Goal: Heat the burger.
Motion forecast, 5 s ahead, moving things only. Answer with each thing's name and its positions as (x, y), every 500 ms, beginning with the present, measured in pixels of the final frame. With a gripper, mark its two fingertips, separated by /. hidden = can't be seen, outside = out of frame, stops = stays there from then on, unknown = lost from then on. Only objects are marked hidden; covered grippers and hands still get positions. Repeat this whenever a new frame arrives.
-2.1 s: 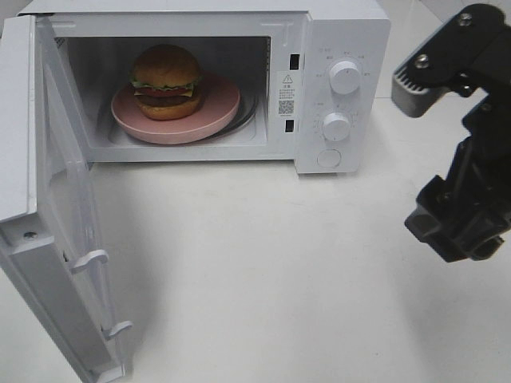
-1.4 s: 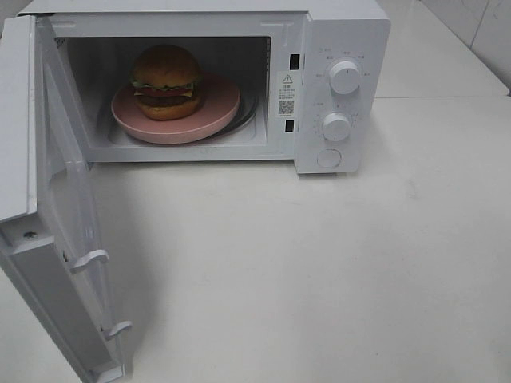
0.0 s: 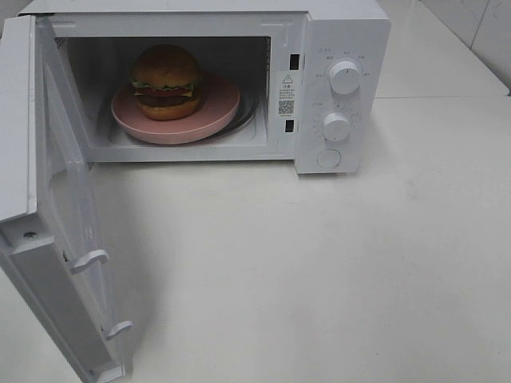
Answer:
white microwave door: (56, 194) (56, 194) (56, 194) (56, 194) (56, 194) (56, 194) (56, 194) (56, 194) (56, 194) (92, 168) (138, 136)

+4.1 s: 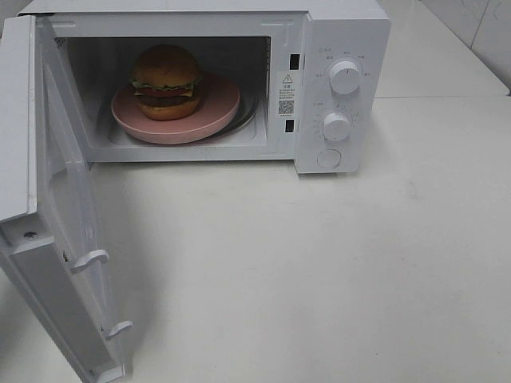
white microwave door: (56, 194) (101, 162) (147, 130) (168, 105) (168, 100) stops
left gripper: outside outside (157, 103)/(164, 106) (183, 83)/(191, 86) (220, 65)/(227, 68) (239, 59)/(246, 61) (247, 90)/(253, 95) (253, 131)/(258, 137) (229, 191)/(234, 194) (131, 230)/(139, 225) (47, 207)/(55, 199)

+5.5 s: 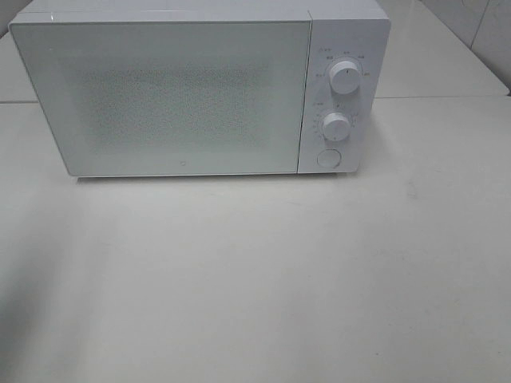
right gripper: outside outside outside outside outside outside outside outside outside (497, 57)/(509, 48) (459, 81)/(508, 75)

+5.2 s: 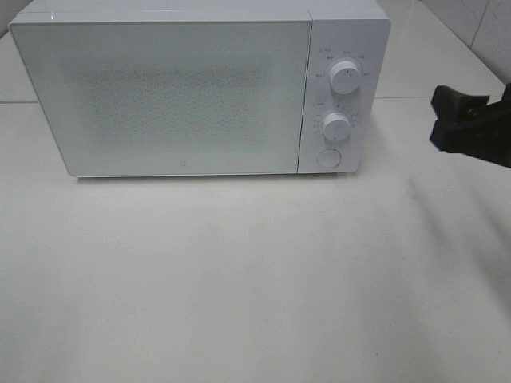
right gripper: (438, 94)/(508, 89) (377, 149)/(455, 149) (339, 144)/(417, 146) (324, 145)/(399, 147) (312, 142)/(380, 143) (311, 119)/(372, 122) (306, 119)/(366, 122) (310, 122)/(360, 124) (319, 123)/(352, 125) (323, 122)/(349, 128) (327, 118)/(345, 132)

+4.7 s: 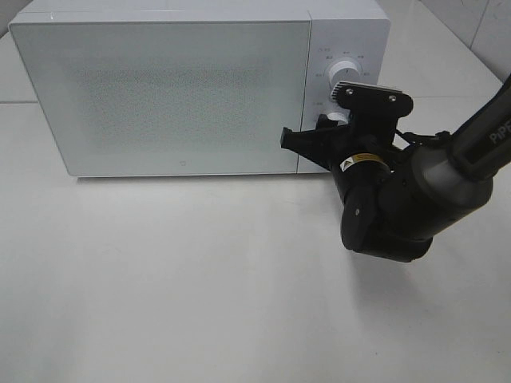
right gripper: (323, 120)/(349, 129) (330, 117)/(342, 134) (337, 113)/(335, 140) (337, 113)/(335, 140) (335, 112)/(332, 142) (319, 110)/(315, 140) (304, 108)/(297, 137) (331, 129)/(327, 159) (385, 166)/(389, 196) (440, 204)/(450, 233) outside

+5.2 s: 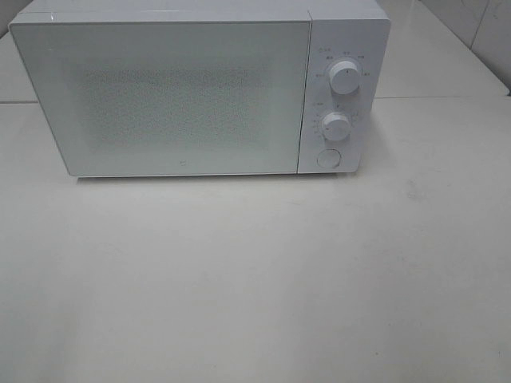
right gripper: outside outside outside outside outside outside outside outside (407, 156)/(417, 157) (357, 168)/(366, 169) (339, 158)/(347, 160)

